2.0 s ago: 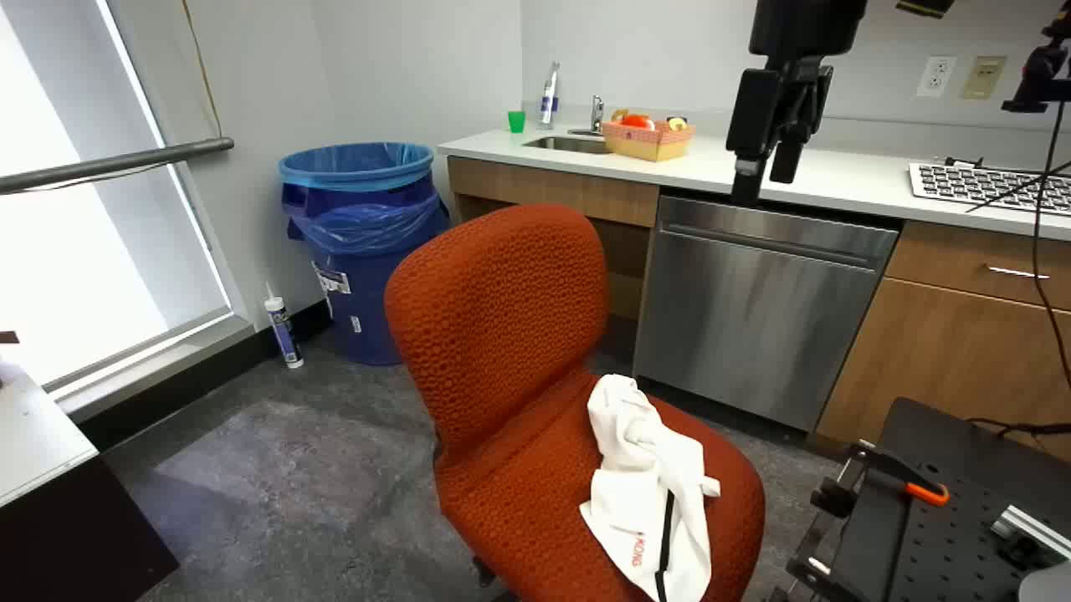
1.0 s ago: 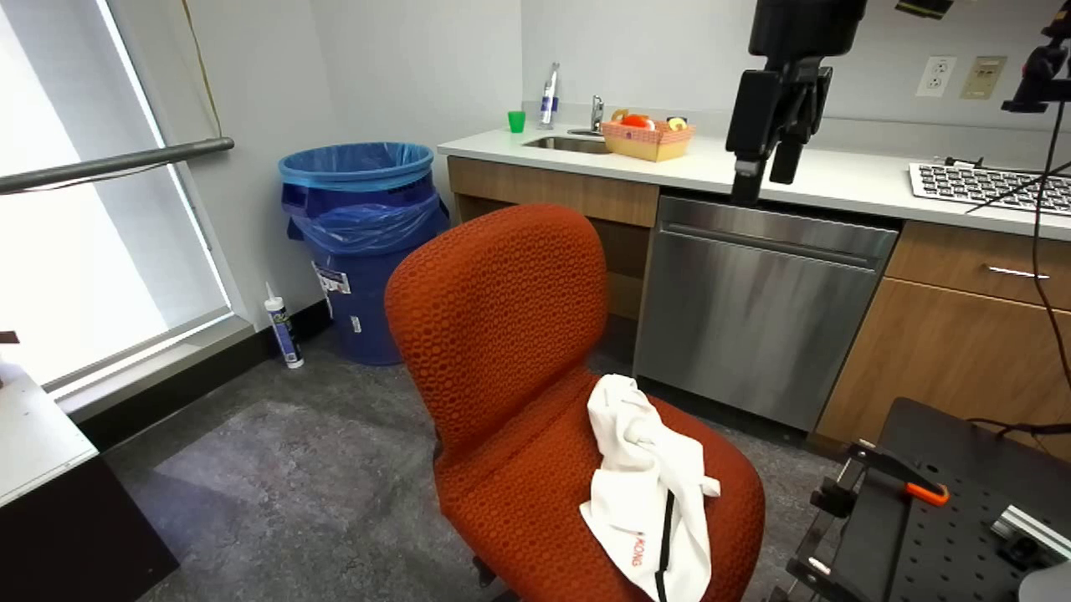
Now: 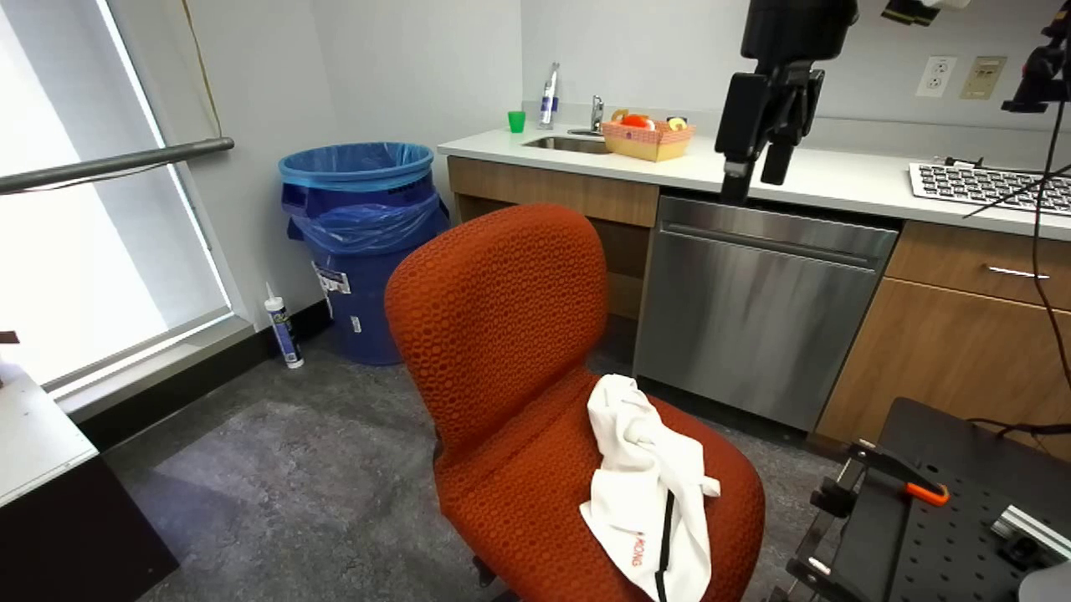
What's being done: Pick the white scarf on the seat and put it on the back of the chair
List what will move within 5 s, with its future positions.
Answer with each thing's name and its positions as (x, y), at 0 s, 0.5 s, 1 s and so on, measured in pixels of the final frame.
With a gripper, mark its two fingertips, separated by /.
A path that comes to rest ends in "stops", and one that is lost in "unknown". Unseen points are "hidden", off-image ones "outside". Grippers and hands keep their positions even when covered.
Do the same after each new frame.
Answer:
gripper: (770, 180)/(733, 199) (726, 194)/(684, 212) (712, 226)/(669, 246) (716, 264)/(674, 289) (715, 263)/(673, 288) (714, 271)/(672, 296) (685, 303)/(645, 327) (668, 335)/(630, 360) (659, 359)/(624, 386) stops

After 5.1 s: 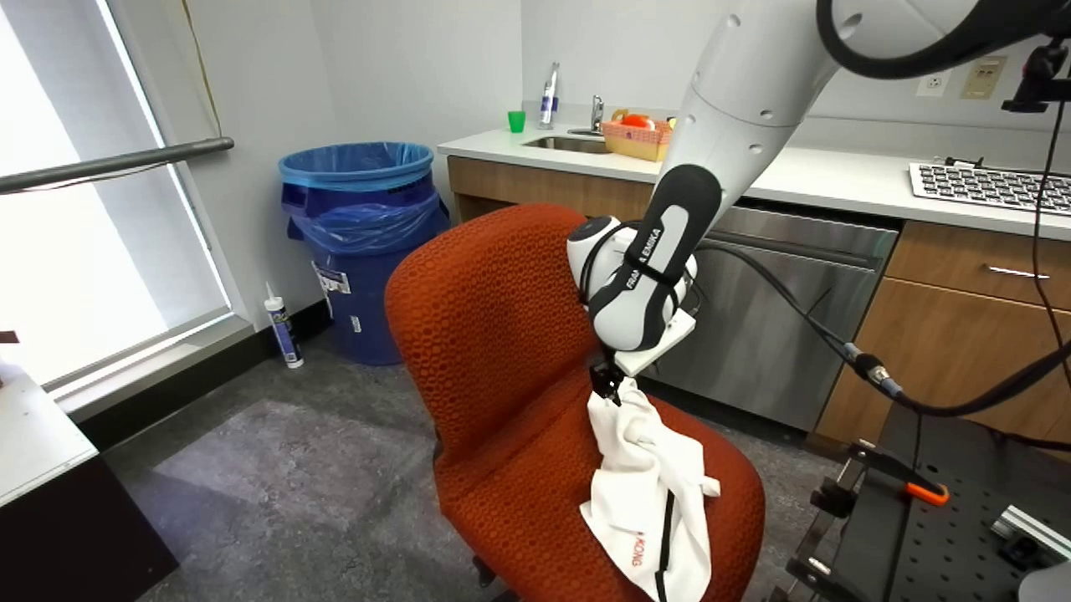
gripper: (653, 373)/(619, 400) (638, 401)/(607, 429) (636, 414)/(613, 434) (620, 407)/(617, 409) (593, 367)/(593, 367) (565, 313)/(565, 313) (581, 308)/(568, 316) (619, 346)/(589, 371) (622, 379)/(592, 405) (619, 390)/(591, 415) (606, 400)/(596, 410)

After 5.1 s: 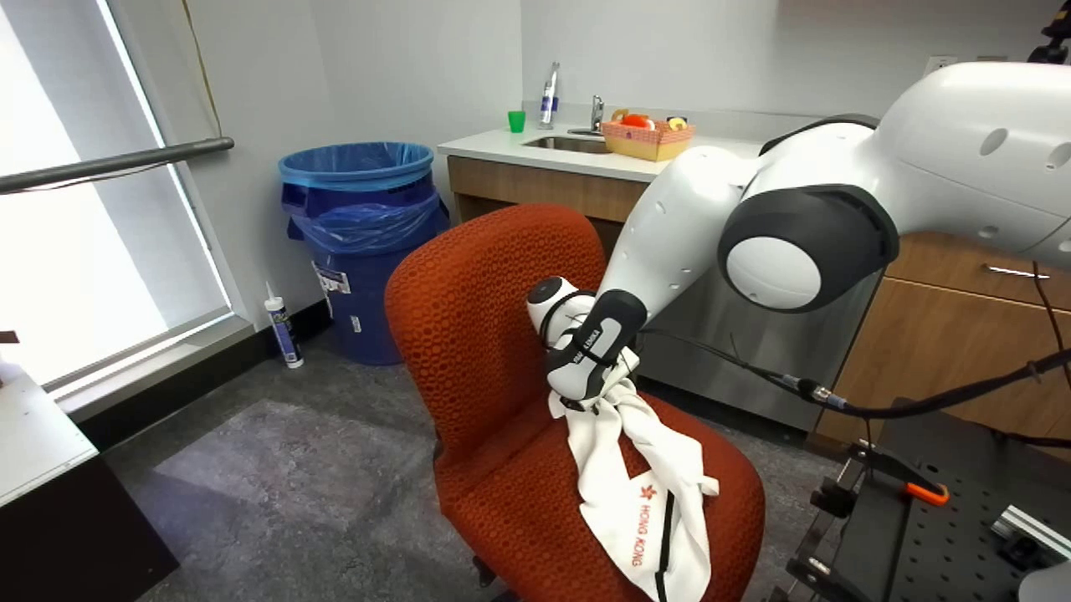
white scarf: (641, 478) (641, 477) (639, 471) (638, 458) (626, 435) (614, 413) (609, 399) (605, 390) (583, 375) (562, 359) (536, 347)
red-orange swivel chair: (561, 418) (561, 418) (559, 420) (557, 423) (555, 428) (555, 433) (558, 437) (561, 440) stops
gripper: (604, 403)/(598, 407) (595, 403)/(595, 403) (573, 374)/(573, 374) (556, 343)/(556, 343) (540, 303)/(540, 303) (533, 280)/(533, 280) (531, 264)/(531, 264) (530, 254)/(530, 254) (503, 232)/(503, 232) (462, 210)/(462, 210) (429, 196)/(429, 196)

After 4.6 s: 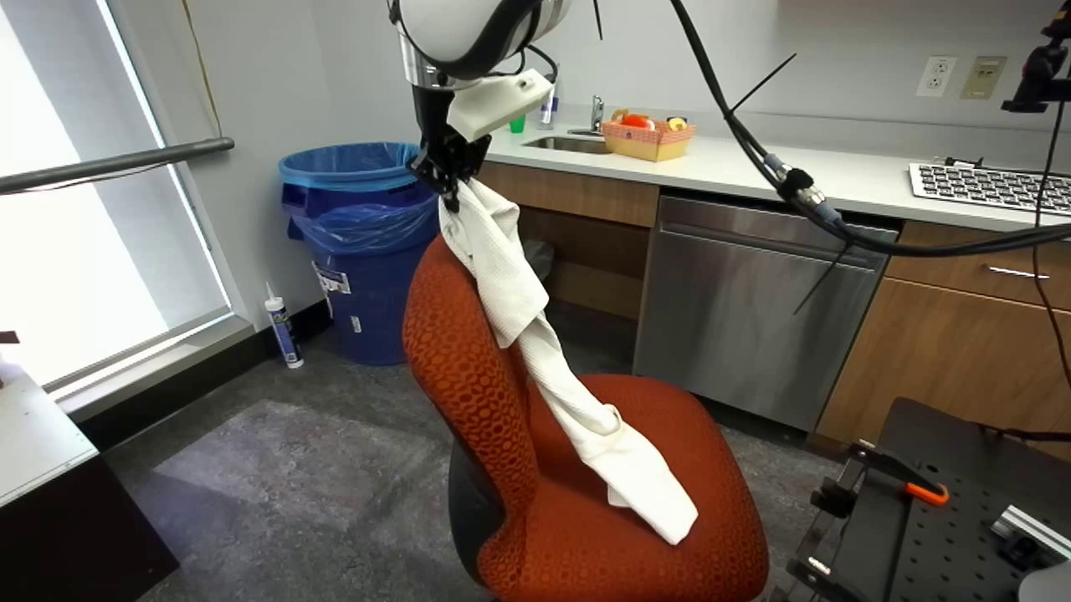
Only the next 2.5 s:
white scarf: (557, 356) (531, 345) (524, 347) stops
gripper: (458, 204)/(458, 204) (427, 198)/(427, 198) (421, 237)/(421, 237) (424, 240)/(401, 258) (428, 202)/(386, 232) (429, 187)/(387, 216)

